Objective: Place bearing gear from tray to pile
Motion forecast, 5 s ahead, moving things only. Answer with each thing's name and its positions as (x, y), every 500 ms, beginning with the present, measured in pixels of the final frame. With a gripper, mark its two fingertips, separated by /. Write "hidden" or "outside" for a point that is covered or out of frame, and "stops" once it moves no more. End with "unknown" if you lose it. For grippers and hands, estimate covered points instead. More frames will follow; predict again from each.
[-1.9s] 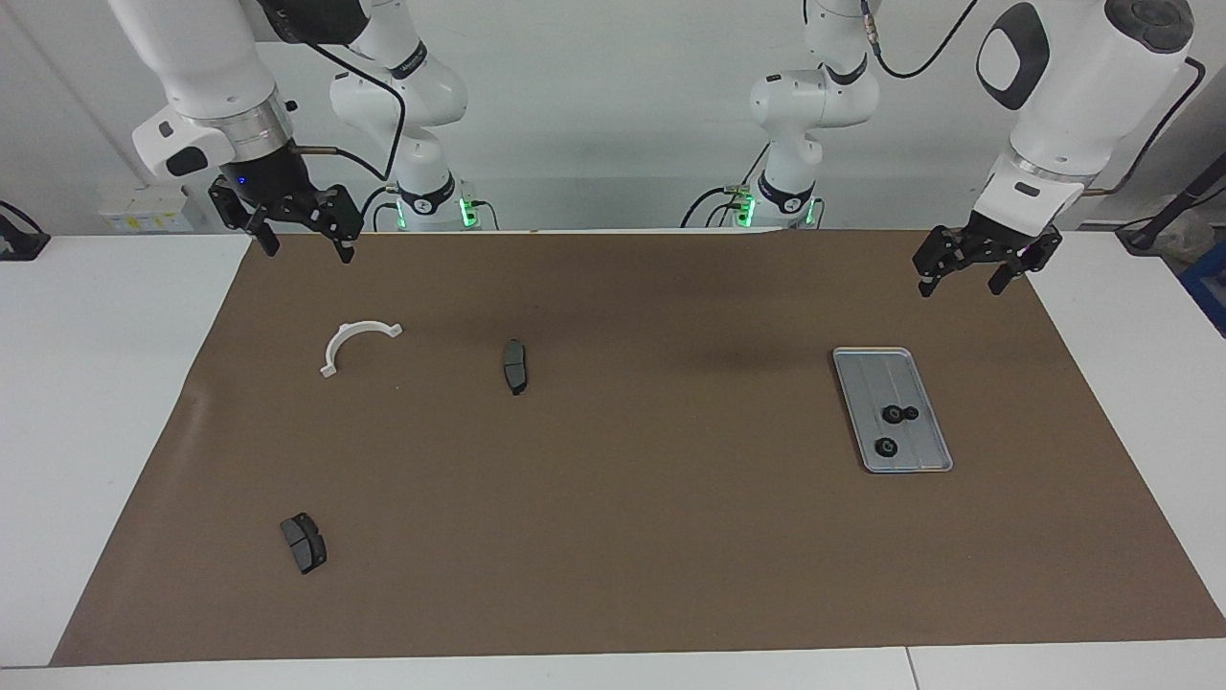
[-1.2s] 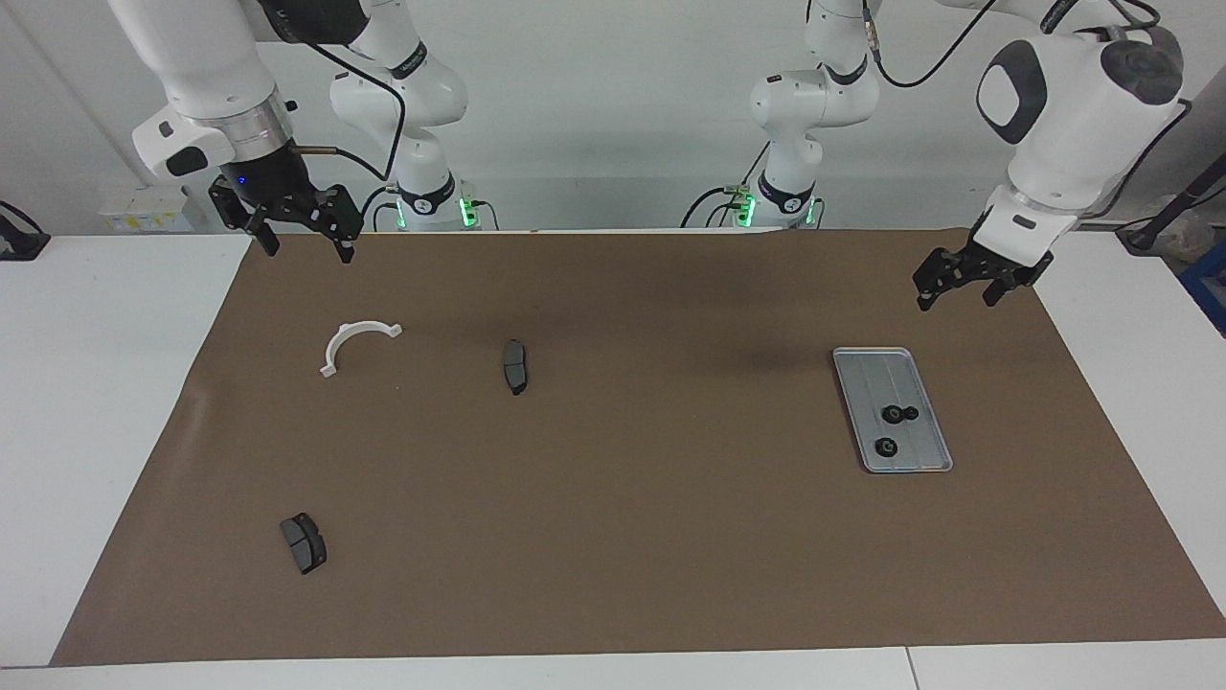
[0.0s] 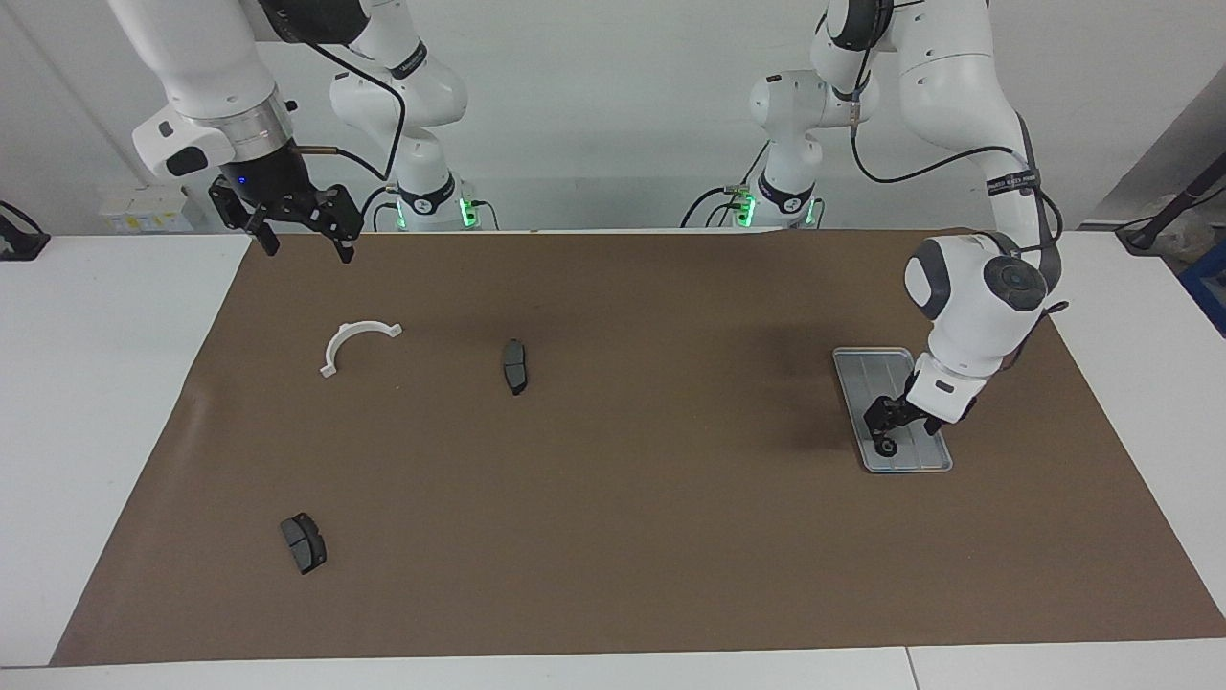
black bearing gear: (885, 447) (885, 447) (885, 447) (885, 447) (884, 448) (883, 448) (881, 448) (831, 447) (701, 422) (646, 408) (641, 414)
robot's left gripper: (879, 439)/(929, 432) (886, 442)/(923, 436) (882, 444)/(915, 437) (879, 449)/(908, 441) (872, 453)/(898, 445) (874, 453)/(892, 447) (874, 451)/(891, 446) (828, 450)/(845, 443) (688, 426)/(704, 419) (630, 409)/(659, 398) (671, 426)/(706, 408)
robot's right gripper: (275, 250)/(345, 257) (275, 250)/(344, 257) (276, 250)/(345, 257) (276, 250)/(345, 257) (276, 250)/(345, 257) (276, 250)/(345, 257) (276, 250)/(345, 257) (276, 250)/(345, 257) (279, 252)/(348, 259) (283, 265)/(351, 271) (319, 284)/(387, 286)

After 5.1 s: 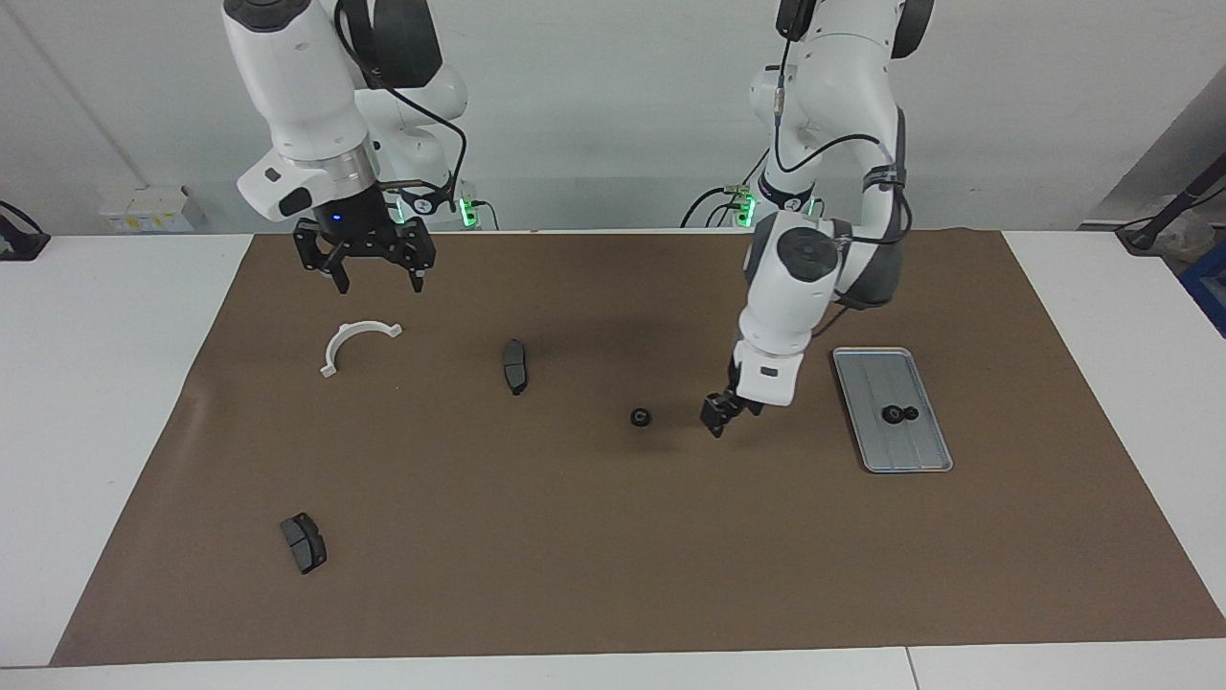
black bearing gear: (640, 416) (640, 416) (640, 416) (640, 416) (640, 416) (640, 416) (640, 416) (640, 416) (640, 416) (638, 415) (611, 407)
robot's left gripper: (712, 433)/(747, 413) (859, 421)/(896, 405) (875, 424)/(911, 411) (875, 424)/(907, 412) (871, 420)/(902, 408) (870, 420)/(902, 407) (914, 414)/(951, 394) (951, 408)/(984, 385) (1006, 406)/(1034, 380) (1000, 412)/(1024, 384) (955, 436)/(975, 405)
robot's right gripper: (342, 288)/(410, 288) (456, 327)/(520, 321) (542, 365)/(601, 362) (600, 387)/(657, 387) (608, 401)/(664, 400) (607, 401)/(663, 400) (618, 402)/(671, 400) (617, 407)/(670, 404) (616, 413)/(662, 409) (629, 415)/(647, 413) (603, 401)/(621, 400)

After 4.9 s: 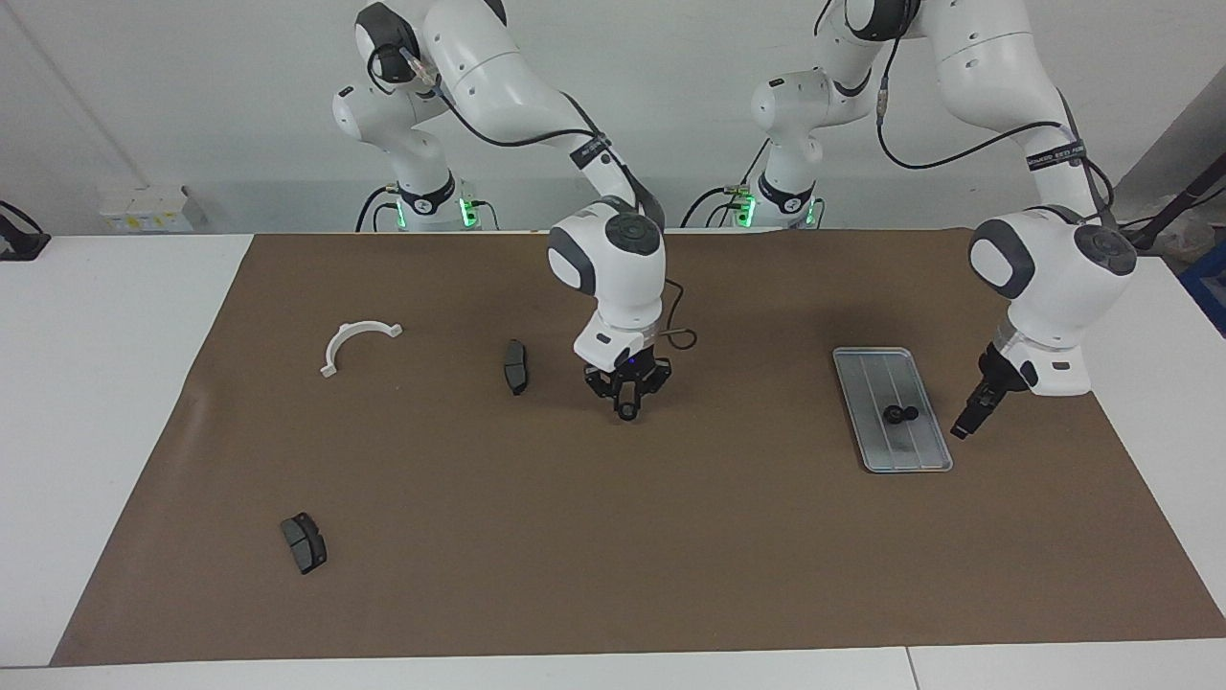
black bearing gear: (626, 410) (534, 391) (437, 399) (377, 401) (353, 403) stops
black bearing gear: (891, 414) (891, 414) (891, 414) (891, 414) (891, 414) (892, 414) (903, 423) (841, 433) (709, 413) (699, 433) (699, 433)
robot's left gripper: (962, 434)/(982, 403) (901, 449)/(920, 421) (889, 433)/(906, 406) (884, 425)/(902, 398) (883, 424)/(898, 401) (886, 420)/(896, 407) (896, 425)/(904, 412) (833, 441)/(841, 427) (702, 417)/(719, 402) (728, 431)/(759, 398) (925, 440)/(949, 407)
robot's right gripper: (617, 409)/(635, 407) (521, 369)/(539, 370) (430, 394)/(449, 396) (353, 398)/(371, 401) (332, 395)/(367, 400) (303, 389)/(359, 397) (288, 331)/(351, 338) (287, 271)/(355, 276) (298, 276)/(367, 280) (300, 275)/(369, 278) (386, 301)/(453, 300)

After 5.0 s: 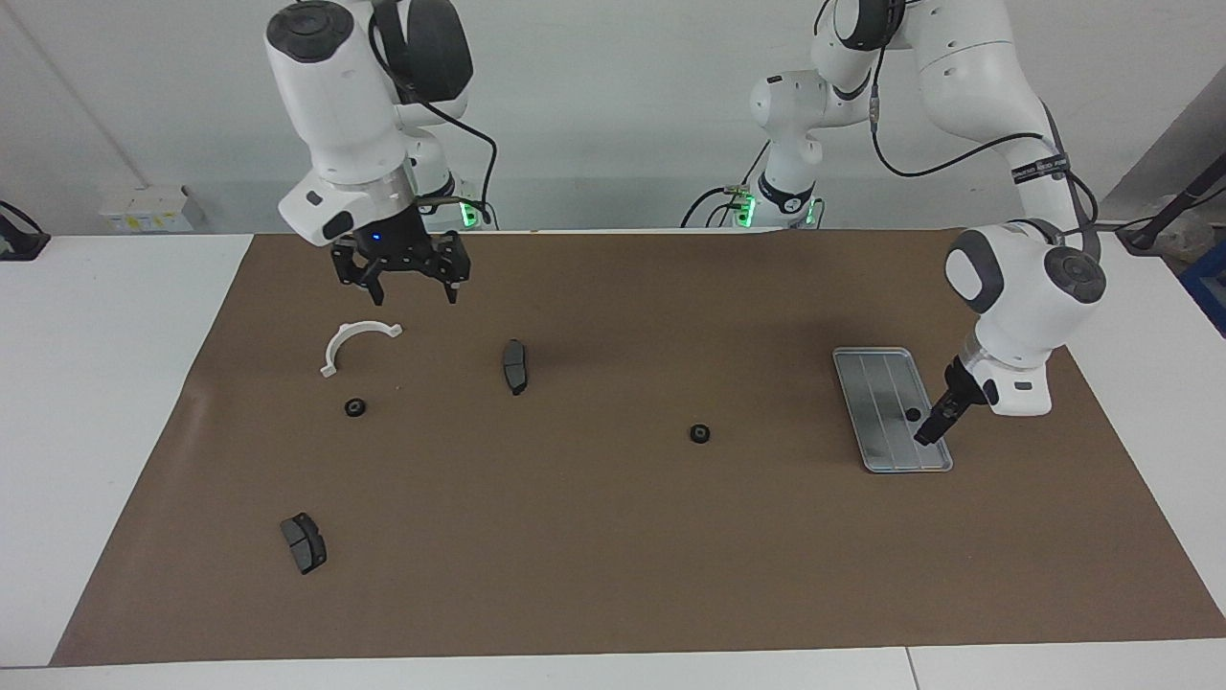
black bearing gear: (699, 433) (699, 433) (699, 433) (699, 433) (699, 433) (699, 433) (695, 439) (678, 445) (606, 440) (506, 420) (464, 422)
small black bearing gear: (912, 414) hidden hidden hidden (912, 414) (908, 418) (901, 425) (841, 430) (725, 422) (675, 415) (667, 416)
robot's left gripper: (924, 441)/(948, 407) (905, 427)/(934, 402) (898, 427)/(924, 404) (898, 425)/(919, 407) (900, 423)/(914, 411) (904, 422)/(912, 415) (909, 427)/(917, 420) (837, 439)/(845, 431) (714, 424)/(722, 416) (663, 411)/(677, 398) (713, 429)/(741, 395)
robot's right gripper: (383, 300)/(450, 299) (524, 347)/(586, 348) (596, 382)/(653, 387) (647, 405)/(702, 411) (656, 418)/(709, 422) (669, 432)/(713, 434) (684, 443)/(706, 443) (681, 450)/(704, 451) (591, 446)/(615, 447) (489, 429)/(511, 429) (448, 423)/(472, 424)

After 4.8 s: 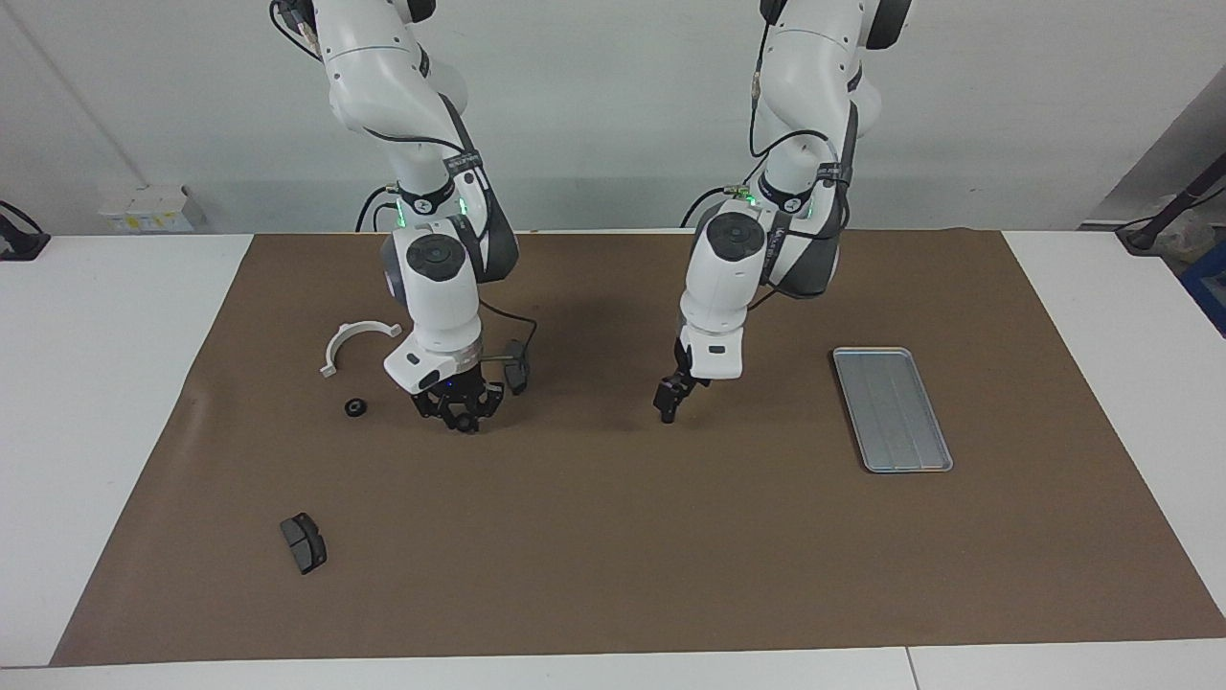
robot's left gripper: (670, 417)/(701, 388) (875, 402)/(902, 369) (959, 295)/(1005, 278) (935, 264)/(988, 254) (944, 286)/(1003, 276) (955, 279)/(1016, 268) stops
robot's right gripper: (452, 428)/(474, 428) (441, 414)/(490, 417) (494, 409)/(550, 410) (583, 412)/(638, 416) (620, 424)/(675, 428) (633, 414)/(685, 415) (644, 414)/(682, 414) (651, 415)/(684, 415) (664, 413)/(679, 413) stops

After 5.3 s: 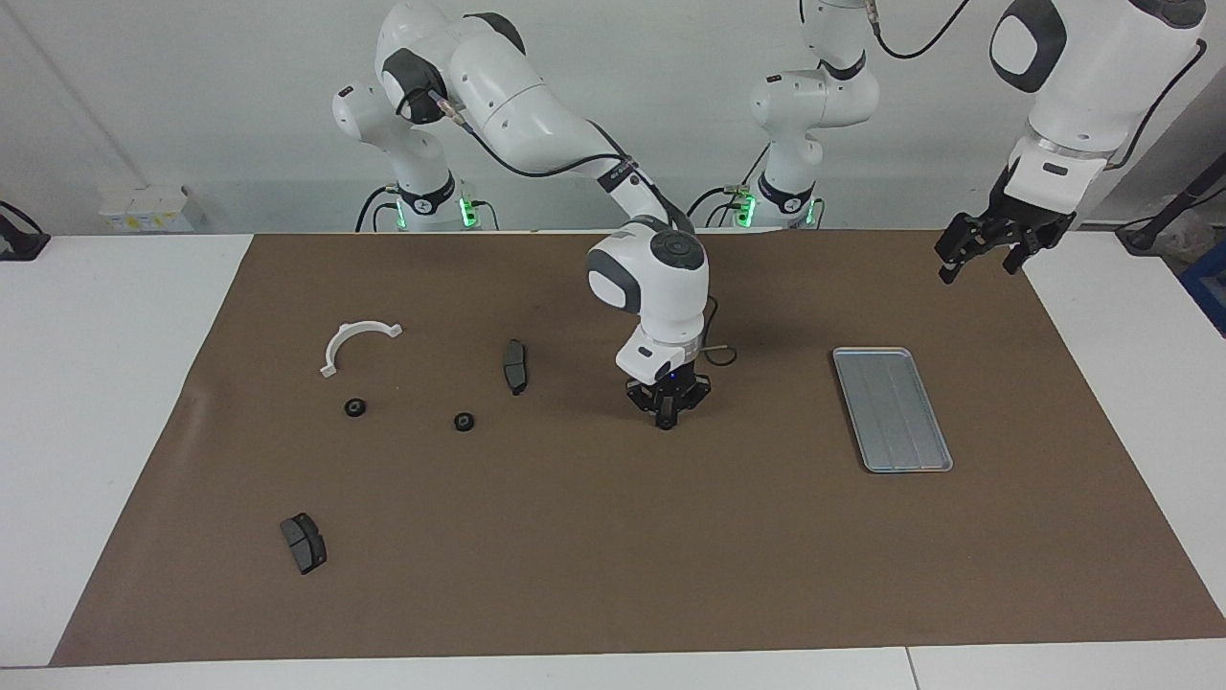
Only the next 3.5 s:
small black bearing gear: (665, 422) (592, 456) (508, 470) (429, 483) stops
robot's right gripper: (659, 423)/(672, 423) (588, 455)/(602, 456) (435, 474)/(451, 473) (379, 476)/(434, 473) (329, 432)/(394, 433) (289, 325)/(360, 330) (296, 278)/(366, 284) (300, 279)/(368, 282)

